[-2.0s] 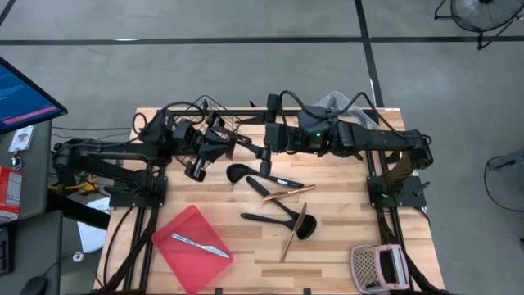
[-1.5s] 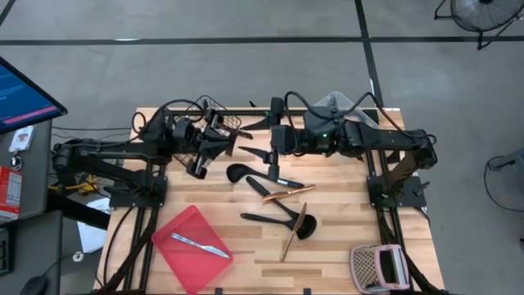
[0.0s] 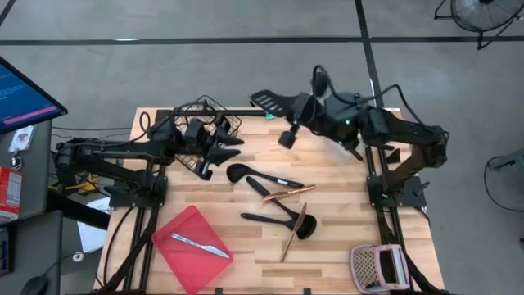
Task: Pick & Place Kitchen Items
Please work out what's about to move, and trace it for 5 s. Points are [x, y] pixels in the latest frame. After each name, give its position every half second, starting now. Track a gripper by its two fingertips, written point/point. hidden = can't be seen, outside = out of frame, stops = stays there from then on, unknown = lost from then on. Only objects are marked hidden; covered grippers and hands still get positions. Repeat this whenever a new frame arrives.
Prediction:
black slotted spatula: [298, 110] [329, 95] [349, 98] [358, 118] [360, 124] [361, 126] stops
robot's left gripper: [243, 143]/[240, 151] [240, 150]/[236, 158] [223, 154]/[217, 162] [220, 154]/[215, 161] [220, 154]/[215, 161] [220, 154]/[215, 161] [220, 154]/[215, 162] [220, 154]/[215, 161] [175, 150]/[169, 158] stops
robot's right gripper: [271, 99]/[272, 98] [329, 71]/[329, 71] [336, 91]/[336, 91] [352, 109]/[353, 109] [357, 113]/[358, 112] [355, 118]/[359, 111] [351, 119]/[357, 108] [311, 133]/[319, 123] [279, 172]/[284, 159] [278, 184]/[281, 173] [279, 187]/[281, 178]

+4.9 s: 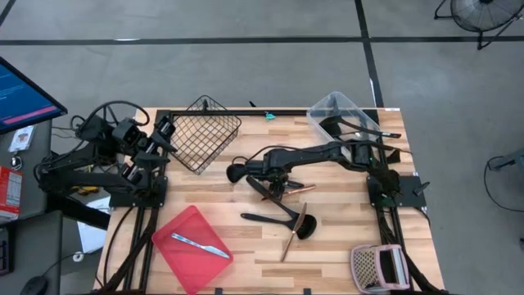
black ladle with white label: [263, 175] [262, 177] [260, 161] [260, 160] [260, 160] [260, 160] [255, 156] [249, 154] [232, 120] [219, 99] [213, 98]
robot's left gripper: [177, 150]/[172, 158] [177, 150]/[172, 159] [197, 147]/[193, 156] [236, 136]/[237, 152] [231, 136]/[236, 152] [236, 140]/[240, 153] [231, 135]/[233, 139] [228, 129]/[229, 131] [211, 110]/[213, 112] [181, 91]/[183, 91] [177, 112]/[179, 112]
robot's right gripper: [279, 186]/[281, 177] [279, 185]/[279, 183] [277, 173]/[278, 170] [279, 175]/[280, 172] [280, 167]/[281, 164] [277, 170]/[279, 168] [270, 171]/[271, 168] [263, 174]/[268, 164] [261, 170]/[267, 157] [272, 164]/[280, 149] [271, 169]/[280, 155]

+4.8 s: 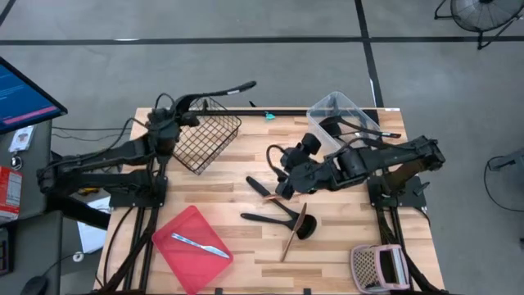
black ladle with white label: [214, 94] [212, 102] [210, 111] [209, 119] [209, 131] [209, 136] stops
copper knife: [290, 194] [290, 194] [290, 194] [290, 194] [290, 194] [290, 194] [290, 194] [290, 194] [291, 192] [291, 182] [268, 168]
robot's left gripper: [177, 105]/[179, 104] [177, 117]/[179, 117] [177, 121]/[179, 120] [176, 121]/[182, 121] [182, 122]/[194, 124] [207, 125]/[215, 132] [210, 131]/[215, 140] [206, 129]/[210, 139] [206, 128]/[210, 138] [206, 128]/[210, 138] [212, 134]/[215, 145]
robot's right gripper: [272, 165]/[281, 151] [271, 169]/[280, 154] [271, 169]/[280, 154] [272, 169]/[281, 155] [276, 169]/[284, 155] [295, 179]/[303, 167] [292, 194]/[295, 181] [290, 197]/[291, 184] [287, 197]/[287, 193] [281, 183]/[281, 183] [258, 155]/[258, 155]

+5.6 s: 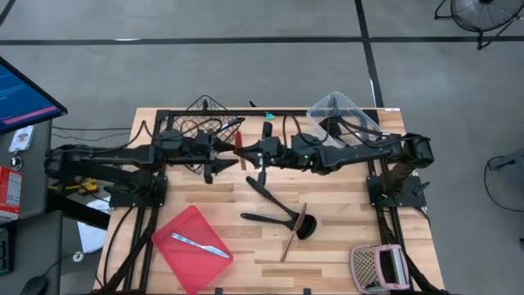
copper knife: [241, 151] [239, 151] [237, 151] [237, 152] [239, 152] [242, 151] [244, 151] [231, 187] [209, 220] [185, 250] [188, 252]
silver knife: [201, 246] [201, 246] [201, 246] [201, 246] [201, 246] [201, 246] [201, 246] [201, 246] [203, 244] [206, 243] [210, 238]
robot's left gripper: [238, 148]/[238, 160] [240, 151]/[239, 164] [240, 158]/[237, 171] [245, 157]/[242, 170] [244, 164]/[244, 164] [244, 163]/[244, 163] [234, 169]/[234, 169] [213, 192]/[213, 192] [174, 238]/[174, 238] [173, 234]/[173, 234] [175, 234]/[175, 238]
robot's right gripper: [235, 150]/[235, 150] [230, 151]/[230, 151] [230, 152]/[230, 152] [230, 153]/[230, 153] [230, 154]/[230, 154] [233, 159]/[234, 149] [260, 175]/[260, 158] [273, 188]/[273, 171] [274, 190]/[275, 173] [273, 186]/[275, 170] [278, 183]/[283, 169]

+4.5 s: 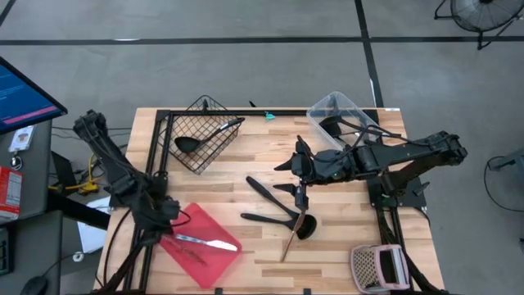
copper knife: [185, 250] [188, 252] [192, 255] stops
copper knife: [294, 232] [294, 232] [294, 232] [294, 232] [292, 235] [298, 238] [300, 241] [285, 218] [271, 195] [269, 188] [267, 184]
plain black ladle: [284, 208] [284, 208] [284, 208] [284, 208] [284, 208] [285, 207] [282, 205] [274, 181] [266, 157] [266, 152] [265, 147]
black serving spoon: [275, 221] [275, 221] [275, 221] [275, 221] [275, 221] [278, 221] [273, 220] [265, 206] [256, 191] [255, 184] [253, 181]
silver knife: [206, 243] [210, 238] [214, 234] [218, 230] stops
robot's left gripper: [173, 234]/[173, 234] [175, 234]/[175, 238] [202, 212]/[202, 222] [217, 193]/[216, 205] [220, 181]/[220, 193] [222, 174]/[223, 185] [223, 167]/[225, 178] [237, 174]/[240, 184] [248, 181]/[250, 192] [256, 184]/[257, 196] [260, 187]/[262, 199]
robot's right gripper: [273, 186]/[275, 170] [278, 183]/[283, 169] [299, 198]/[306, 187] [296, 204]/[304, 196] [295, 215]/[302, 207] [299, 215]/[303, 211] [297, 210]/[297, 210] [284, 188]/[284, 188] [278, 170]/[278, 170] [277, 164]/[277, 164] [276, 161]/[276, 161]

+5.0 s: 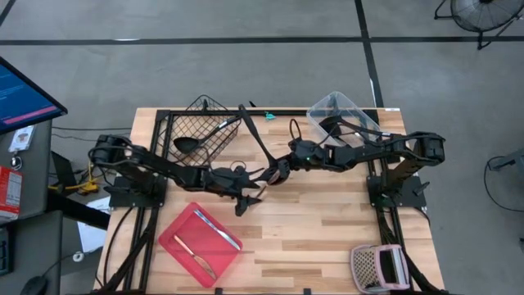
copper knife: [267, 184] [266, 182] [265, 181] [265, 186] [265, 187] [265, 187] [265, 188] [269, 188] [266, 187] [265, 181] [234, 214]
plain black ladle: [265, 147] [263, 147] [262, 149] [268, 160] [271, 161] [273, 163] stops
robot's left gripper: [260, 187]/[262, 199] [258, 186]/[261, 198] [255, 184]/[258, 195] [258, 188]/[259, 192] [258, 192]/[259, 202] [255, 192]/[257, 203] [253, 193]/[256, 203] [252, 197]/[252, 198] [252, 194]/[252, 194] [246, 188]/[247, 189] [207, 216]/[207, 217]
robot's right gripper: [276, 161]/[276, 161] [273, 158]/[273, 158] [270, 158]/[270, 158] [269, 158]/[269, 158] [273, 159]/[273, 159] [272, 161]/[272, 161] [272, 161]/[272, 161] [272, 160]/[272, 160] [272, 156]/[272, 156] [283, 141]/[283, 141] [288, 143]/[288, 143]

